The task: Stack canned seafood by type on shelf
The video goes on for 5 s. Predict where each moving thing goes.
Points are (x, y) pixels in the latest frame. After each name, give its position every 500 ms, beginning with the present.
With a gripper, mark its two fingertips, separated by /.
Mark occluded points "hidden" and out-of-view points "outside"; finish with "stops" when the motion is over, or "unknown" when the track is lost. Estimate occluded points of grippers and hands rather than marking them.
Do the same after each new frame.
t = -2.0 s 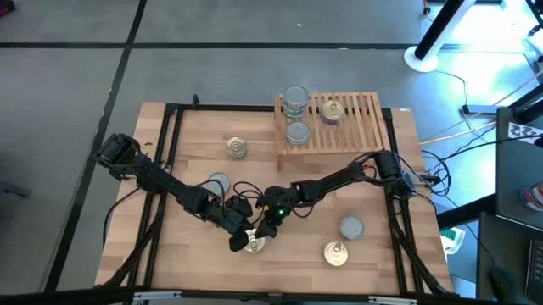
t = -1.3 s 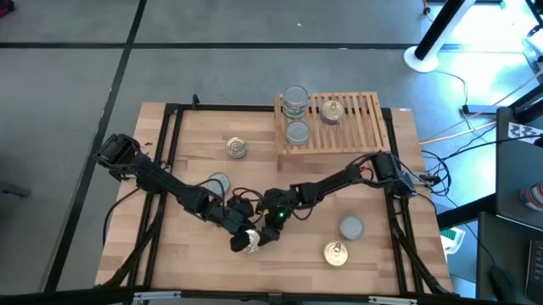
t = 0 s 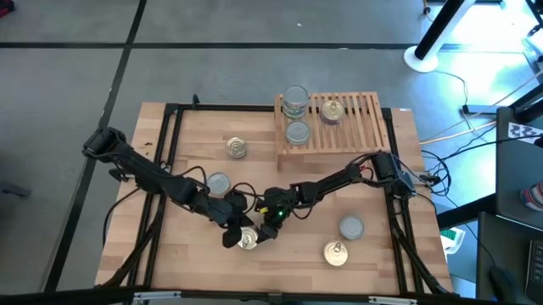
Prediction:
gold-lidded seafood can: (248, 237) (248, 230) (255, 205) (266, 185) (269, 165) (260, 151) (252, 149) (261, 136) (301, 116) (319, 106) (335, 98)
robot's left gripper: (253, 224)/(253, 224) (254, 223)/(254, 223) (262, 200)/(262, 200) (278, 173)/(278, 173) (280, 180)/(280, 180) (275, 197)/(275, 197) (268, 215)/(268, 215) (272, 210)/(272, 210) (285, 189)/(285, 189) (297, 164)/(297, 164) (322, 133)/(322, 133)
robot's right gripper: (257, 243)/(259, 237) (256, 233)/(258, 228) (265, 210)/(267, 205) (276, 189)/(279, 183) (272, 173)/(276, 167) (266, 155)/(270, 149) (255, 161)/(259, 154) (266, 151)/(270, 145) (316, 127)/(319, 123) (338, 110)/(342, 108) (340, 105)/(344, 107)

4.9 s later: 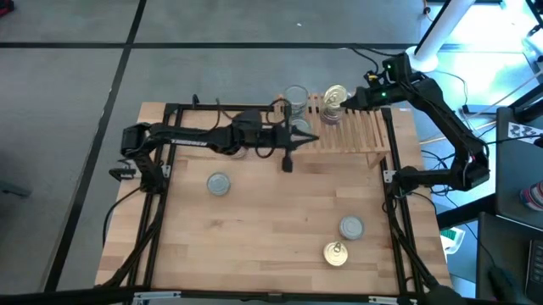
robot's left gripper: (319, 137)/(319, 137) (332, 112)/(332, 112) (333, 108)/(333, 108) (332, 110)/(332, 110) (331, 111)/(331, 111) (332, 113)/(332, 113) stops
robot's right gripper: (340, 106)/(345, 108) (337, 106)/(341, 108) (337, 109)/(341, 113) (337, 110)/(342, 113) (338, 109)/(344, 113) (338, 113)/(344, 118) (337, 109)/(343, 114) (337, 110)/(342, 118) (337, 108)/(343, 116) (332, 113)/(339, 120) (333, 116)/(341, 123)

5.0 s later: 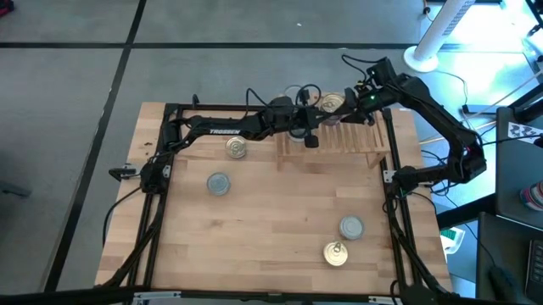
robot's left gripper: (333, 114)/(333, 114) (331, 132)/(331, 132) (296, 155)/(296, 155) (251, 165)/(251, 165) (252, 181)/(252, 181) (286, 205)/(286, 205) (313, 229)/(311, 234) (327, 239)/(324, 248) (323, 238)/(323, 245) stops
robot's right gripper: (333, 115)/(340, 122) (348, 126)/(354, 129) (364, 130)/(368, 128) (352, 134)/(355, 130) (338, 167)/(339, 159) (340, 203)/(342, 194) (346, 238)/(352, 229) (355, 255)/(364, 247) (349, 263)/(358, 254) (345, 260)/(355, 253) (344, 258)/(353, 252)

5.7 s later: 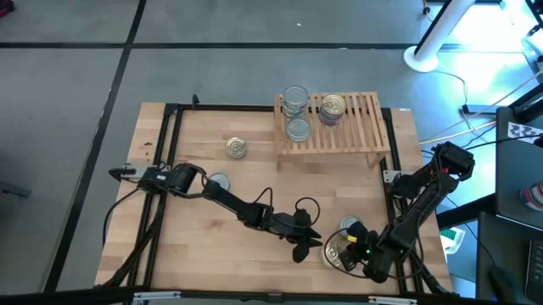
gold-lidded seafood can: (333, 255) (330, 260) (334, 254) (333, 252) (329, 250) (324, 248) (322, 247) (319, 247) (316, 247) stops
robot's left gripper: (321, 238)/(322, 245) (322, 238)/(322, 244) (321, 243)/(320, 250) (322, 246)/(319, 255) (324, 241)/(318, 257) (326, 238)/(319, 254) (326, 238)/(318, 254) (325, 240)/(317, 255) (322, 241)/(313, 256) stops
robot's right gripper: (343, 254)/(345, 253) (338, 256)/(339, 256) (338, 252)/(339, 252) (337, 252)/(337, 252) (332, 247)/(332, 247) (330, 247)/(330, 247) (327, 247)/(327, 247) stops

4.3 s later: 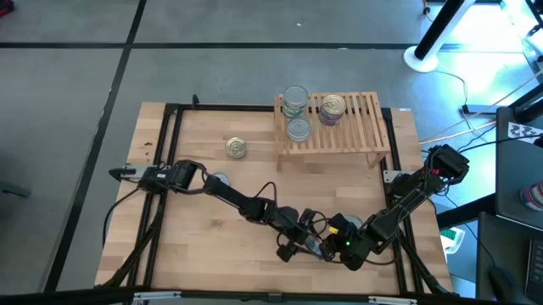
gold-lidded seafood can: (316, 247) (315, 247) (308, 249) (304, 232) (311, 178) (322, 131) (331, 112) (336, 101) stops
robot's left gripper: (321, 240)/(312, 254) (318, 242)/(312, 252) (311, 244)/(304, 254) (303, 229)/(297, 240) (306, 169)/(305, 180) (319, 126)/(320, 137) (329, 111)/(329, 119) (334, 98)/(334, 107) (335, 100)/(335, 109) stops
robot's right gripper: (321, 243)/(321, 243) (322, 244)/(322, 244) (323, 249)/(324, 248) (327, 253)/(327, 253) (332, 214)/(332, 214) (349, 163)/(349, 163) (350, 136)/(351, 136) (345, 117)/(345, 117) (330, 115)/(330, 115) stops

